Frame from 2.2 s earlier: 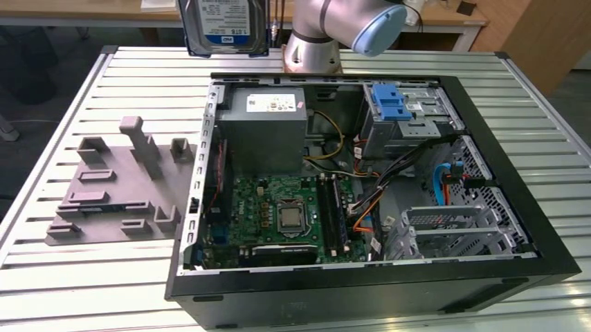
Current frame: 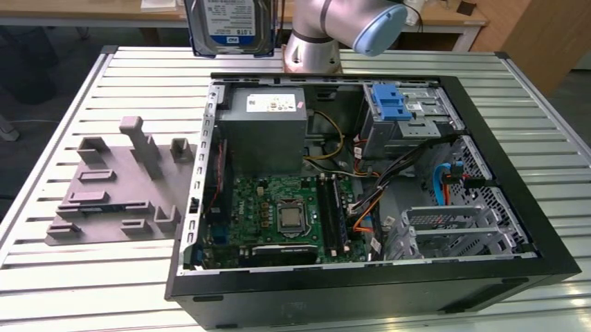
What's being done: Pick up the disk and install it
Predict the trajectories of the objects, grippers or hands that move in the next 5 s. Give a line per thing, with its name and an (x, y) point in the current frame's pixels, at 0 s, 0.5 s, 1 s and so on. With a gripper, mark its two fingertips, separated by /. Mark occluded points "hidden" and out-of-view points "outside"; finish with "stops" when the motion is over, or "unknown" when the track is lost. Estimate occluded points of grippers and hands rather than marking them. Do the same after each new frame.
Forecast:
hard disk in blue caddy: (230, 10) (232, 11) (235, 12) (237, 12) (237, 12) (238, 13) stops

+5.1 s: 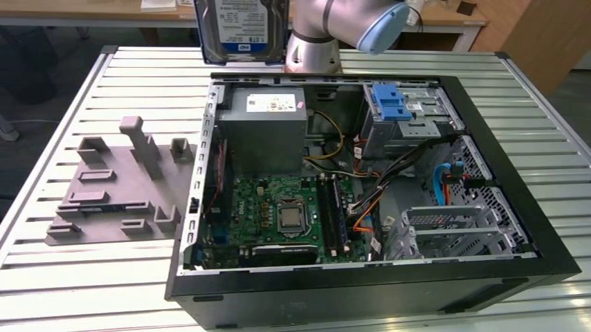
hard disk in blue caddy: (242, 16) (243, 16) (244, 16) (247, 16) (248, 15) (249, 15) (250, 15) (252, 15) (256, 16) stops

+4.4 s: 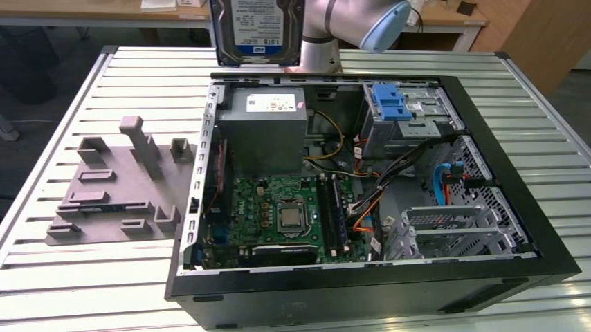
hard disk in blue caddy: (258, 17) (259, 17) (260, 17) (260, 17) (260, 18) (261, 20) (262, 22) (263, 24) (267, 25) (272, 27) (275, 30)

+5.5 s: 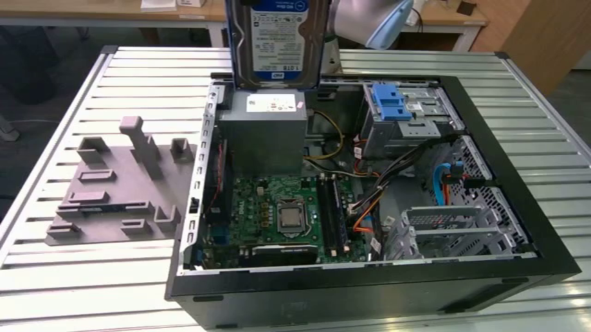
hard disk in blue caddy: (278, 36) (284, 38) (288, 41) (290, 45) (297, 47) (306, 49) (314, 51) (320, 55) (327, 58) (332, 61) (336, 62)
gripper: outside/(253, 5) outside/(262, 7) outside/(263, 9) (264, 2)/(264, 14) (269, 4)/(270, 17) (282, 7)/(284, 19) (284, 15)/(286, 28) (295, 19)/(297, 32) (304, 21)/(307, 35) (305, 27)/(308, 41) (312, 29)/(315, 43)

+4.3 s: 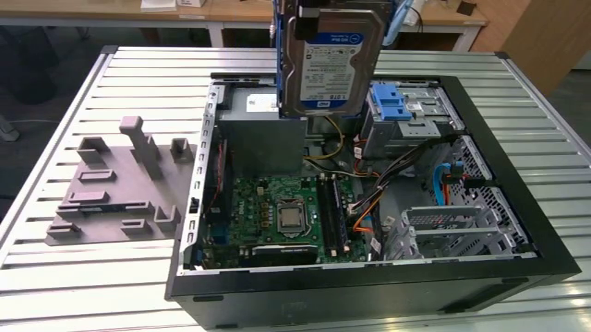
hard disk in blue caddy: (331, 60) (334, 61) (338, 63) (342, 65) (342, 65) (343, 65) (343, 66) (345, 73) (348, 80) (350, 88) (352, 95)
gripper: (305, 24)/(307, 38) (309, 28)/(312, 42) (314, 29)/(317, 44) (316, 30)/(319, 44) (317, 30)/(319, 44) (317, 30)/(319, 44) (317, 31)/(319, 45) (318, 34)/(320, 49) (320, 41)/(322, 56) (323, 49)/(325, 65) (324, 61)/(327, 78)

